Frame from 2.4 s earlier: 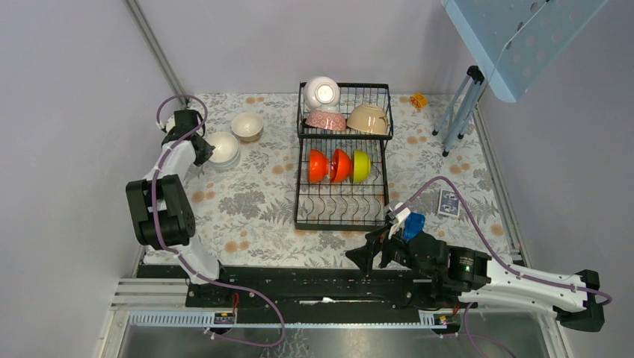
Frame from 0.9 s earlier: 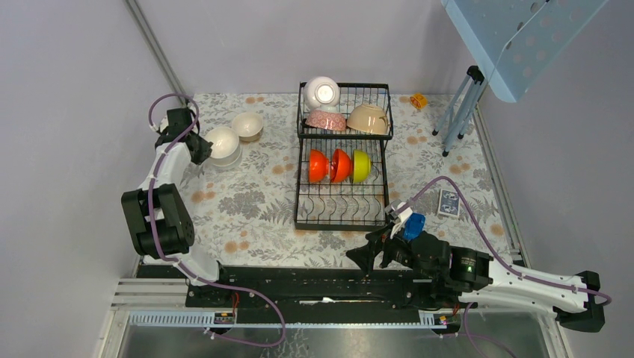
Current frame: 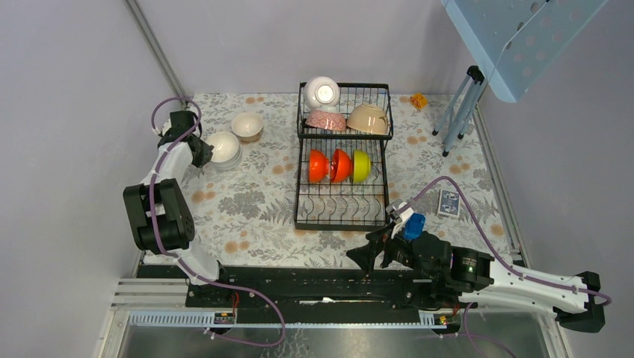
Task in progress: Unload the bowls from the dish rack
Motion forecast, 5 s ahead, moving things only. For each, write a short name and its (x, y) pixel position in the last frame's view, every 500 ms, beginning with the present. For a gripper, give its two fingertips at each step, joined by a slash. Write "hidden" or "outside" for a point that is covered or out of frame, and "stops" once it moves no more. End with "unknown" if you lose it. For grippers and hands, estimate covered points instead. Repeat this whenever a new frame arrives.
robot's left gripper: (208, 159)/(208, 159) (208, 160)/(208, 159) (203, 163)/(213, 149) (228, 149)/(250, 131) (271, 198)/(295, 192) (275, 204)/(296, 197) (287, 199)/(306, 190) (283, 207)/(301, 197) stops
robot's right gripper: (347, 252)/(365, 236) (347, 252)/(365, 236) (347, 253)/(365, 237) (353, 245)/(373, 229) (352, 214)/(379, 206) (375, 181)/(395, 181) (361, 187)/(381, 187) (353, 179)/(376, 177) (358, 167)/(382, 168) (355, 165)/(378, 167) (352, 168)/(374, 169)

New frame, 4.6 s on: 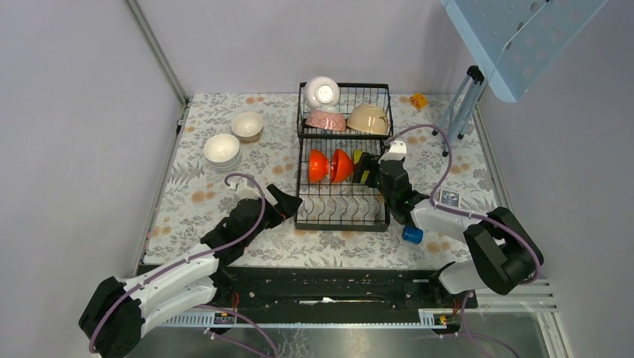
lime green bowl: (362, 166) (362, 165) (362, 165) (364, 166) (366, 168) (364, 173) (362, 179) (362, 190) (366, 201) stops
robot's right gripper: (355, 166)/(378, 167) (352, 168)/(374, 169) (355, 169)/(371, 169) (357, 171)/(373, 171) (358, 175)/(375, 173) (357, 177)/(375, 175) (359, 174)/(376, 171) (365, 172)/(375, 171) (366, 181)/(386, 183) (374, 198)/(389, 203) (374, 206)/(383, 210)

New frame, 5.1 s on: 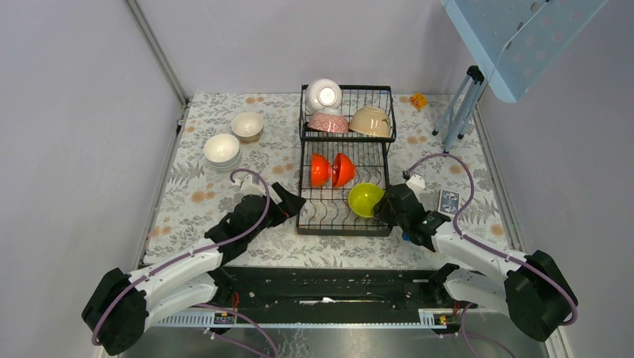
lime green bowl: (367, 200) (365, 204) (358, 212) (346, 240) (345, 249) (344, 254) (341, 252) (336, 250) (327, 248) (323, 235) (299, 205)
robot's left gripper: (286, 209)/(304, 199) (278, 209)/(298, 199) (262, 193)/(282, 181) (303, 226)/(328, 232) (309, 237)/(336, 249) (311, 241)/(332, 251) (322, 246)/(327, 248) (321, 243)/(321, 243) (316, 240)/(316, 240) (311, 233)/(311, 233) (288, 209)/(288, 209)
robot's right gripper: (375, 207)/(382, 210) (380, 207)/(380, 207) (371, 205)/(371, 205) (358, 228)/(358, 228) (356, 234)/(356, 234) (355, 238)/(355, 238) (353, 237)/(353, 237) (345, 240)/(353, 235) (332, 242)/(357, 229) (336, 238)/(359, 231) (335, 233)/(359, 226)

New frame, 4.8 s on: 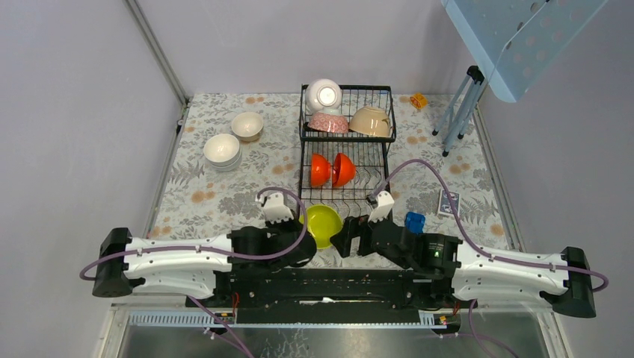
lime green bowl: (321, 226) (266, 189) (242, 195) (249, 204) (255, 209) (270, 210) (272, 213) (276, 213) (277, 212) (278, 212) (258, 201)
robot's left gripper: (304, 225)/(304, 225) (241, 191)/(241, 191) (228, 208)/(228, 208) (241, 216)/(241, 216) (247, 221)/(247, 221) (261, 218)/(261, 218) (262, 222)/(262, 222) (256, 218)/(262, 214) (255, 218)/(260, 215) (260, 217)/(261, 216) (262, 219)/(262, 219)
robot's right gripper: (331, 238)/(355, 231) (349, 226)/(374, 224) (349, 238)/(371, 235) (340, 240)/(365, 234) (292, 228)/(316, 220) (273, 209)/(292, 204) (287, 210)/(294, 208) (295, 206)/(295, 206) stops

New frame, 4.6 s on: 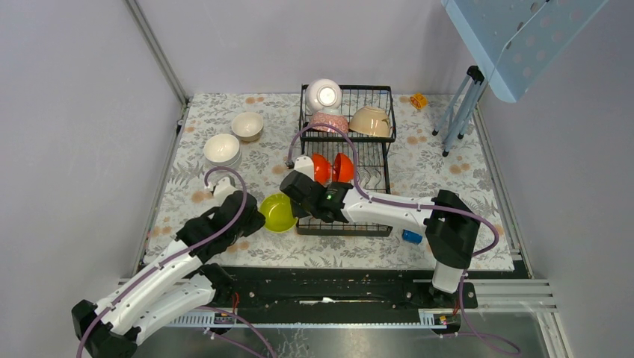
lime green bowl: (278, 213) (251, 196) (223, 180) (197, 179) (193, 181) (189, 183) stops
robot's left gripper: (260, 218)/(263, 216) (261, 218)/(261, 218) (226, 187)/(226, 187) (189, 201)/(189, 201) (188, 202)/(188, 202) (187, 199)/(187, 199) (190, 207)/(189, 193) (198, 185)/(209, 159) (284, 198)/(309, 197) (300, 197)/(324, 198) (291, 208)/(313, 205)
robot's right gripper: (296, 206)/(296, 206) (287, 209)/(303, 204) (311, 207)/(338, 198) (333, 227)/(358, 218) (335, 230)/(359, 222) (336, 229)/(359, 222) (338, 231)/(361, 223) (344, 222)/(370, 213) (349, 213)/(378, 205) (353, 196)/(381, 195) (341, 172)/(365, 176)

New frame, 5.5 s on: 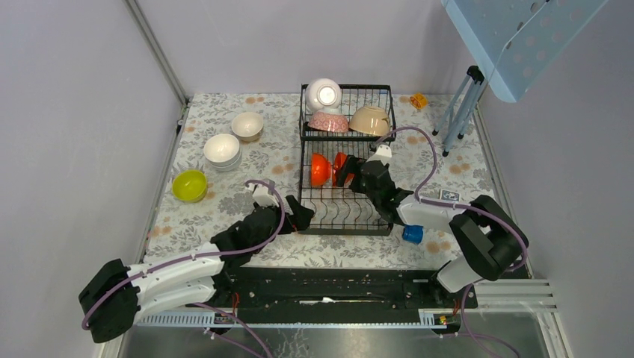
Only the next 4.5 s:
orange bowl: (343, 169) (343, 169) (343, 168) (344, 168) (345, 168) (346, 167) (347, 166) (349, 165) (340, 193) (329, 222)
robot's left gripper: (290, 213)/(312, 210) (290, 216)/(313, 213) (290, 216)/(313, 213) (290, 217)/(312, 214) (290, 217)/(313, 214) (290, 217)/(312, 214) (288, 217)/(311, 214) (288, 215)/(310, 212) (280, 209)/(302, 205) (281, 205)/(296, 207)
robot's right gripper: (337, 172)/(361, 176) (337, 170)/(358, 173) (337, 170)/(354, 171) (338, 170)/(355, 171) (338, 173)/(356, 172) (336, 175)/(355, 171) (337, 174)/(356, 170) (341, 172)/(361, 168) (340, 196)/(356, 190) (335, 233)/(342, 228)

